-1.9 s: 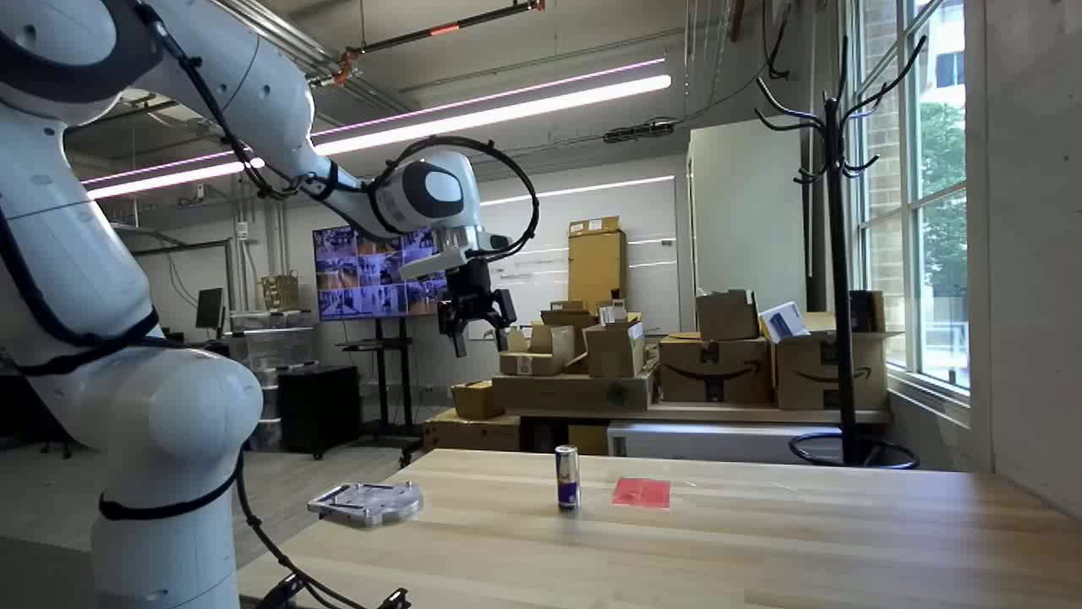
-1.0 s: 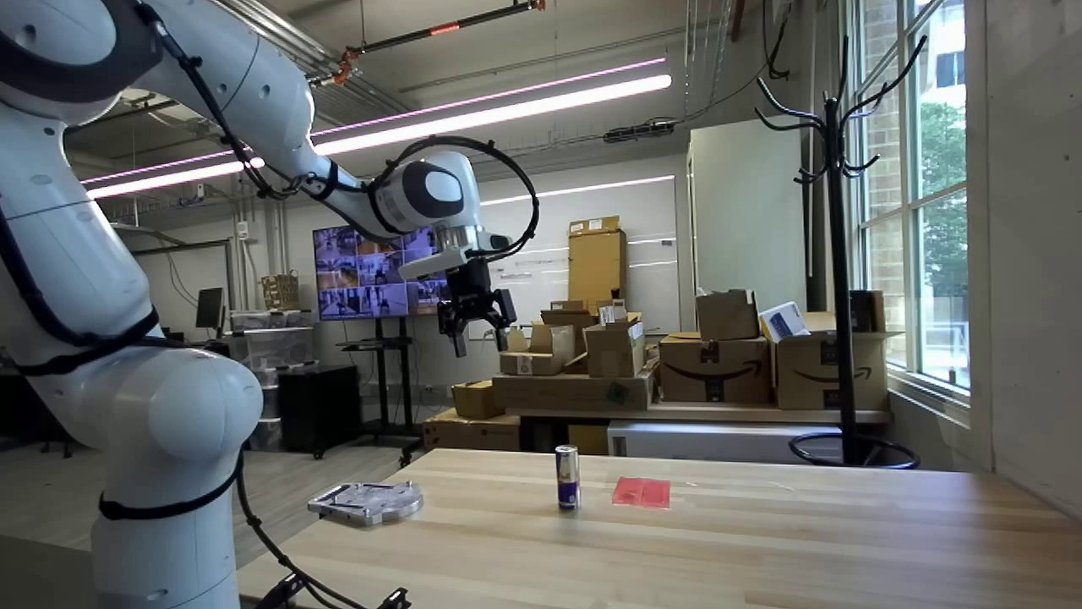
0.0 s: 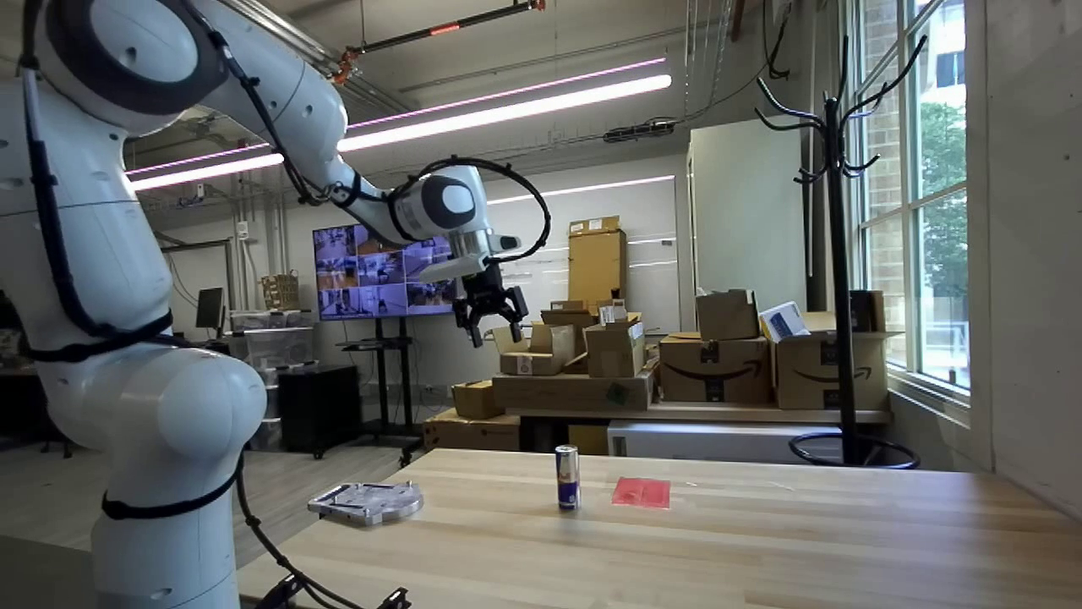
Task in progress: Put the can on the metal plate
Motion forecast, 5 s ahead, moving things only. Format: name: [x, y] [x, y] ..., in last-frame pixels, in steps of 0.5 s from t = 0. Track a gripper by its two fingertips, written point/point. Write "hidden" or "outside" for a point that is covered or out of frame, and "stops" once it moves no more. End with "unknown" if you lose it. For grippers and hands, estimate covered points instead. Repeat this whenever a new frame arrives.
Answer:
blue and silver can: [568, 477] [568, 477] [568, 477] [568, 477] [568, 477] [568, 477] [568, 477] [568, 477] [568, 477] [571, 473] [566, 442]
gripper: [518, 341]/[480, 347] [540, 361]/[505, 365] [564, 389]/[531, 390] [581, 409]/[549, 407] [583, 432]/[551, 430] [583, 452]/[551, 448] [588, 455]/[556, 452] [587, 463]/[555, 459] [585, 468]/[560, 465] [583, 467]/[564, 465] [581, 432]/[561, 431]

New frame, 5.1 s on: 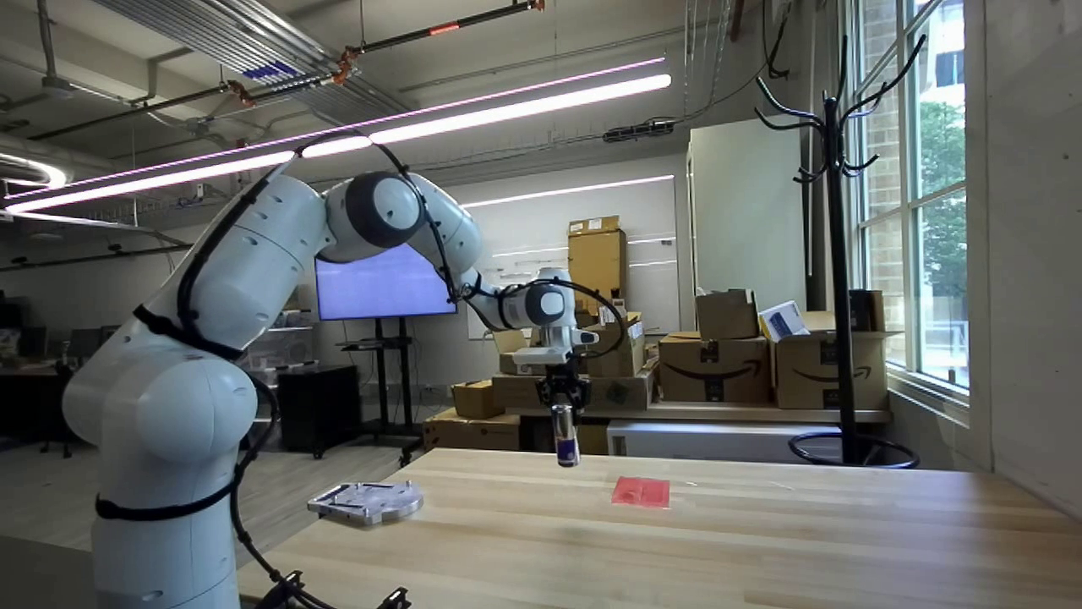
blue and silver can: [565, 436] [513, 401] [446, 401] [389, 419] [371, 436] [364, 452] [374, 453] [385, 458] [392, 464] stops
gripper: [578, 426]/[558, 425] [526, 388]/[505, 388] [459, 389]/[437, 391] [399, 407]/[375, 410] [379, 425]/[356, 430] [375, 438]/[351, 444] [385, 439]/[363, 445] [396, 444]/[374, 449] [403, 449]/[381, 454] stops

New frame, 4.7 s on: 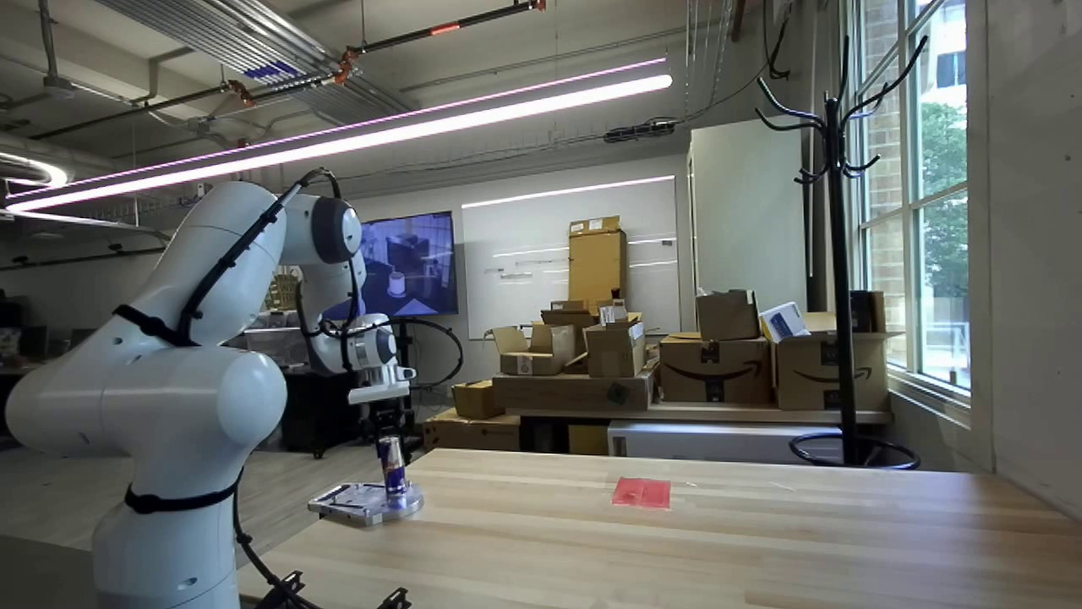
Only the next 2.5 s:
gripper: [403, 452]/[381, 457] [402, 453]/[376, 459] [409, 440]/[373, 448] [435, 392]/[401, 401] [497, 374]/[463, 381] [502, 376]/[468, 383]

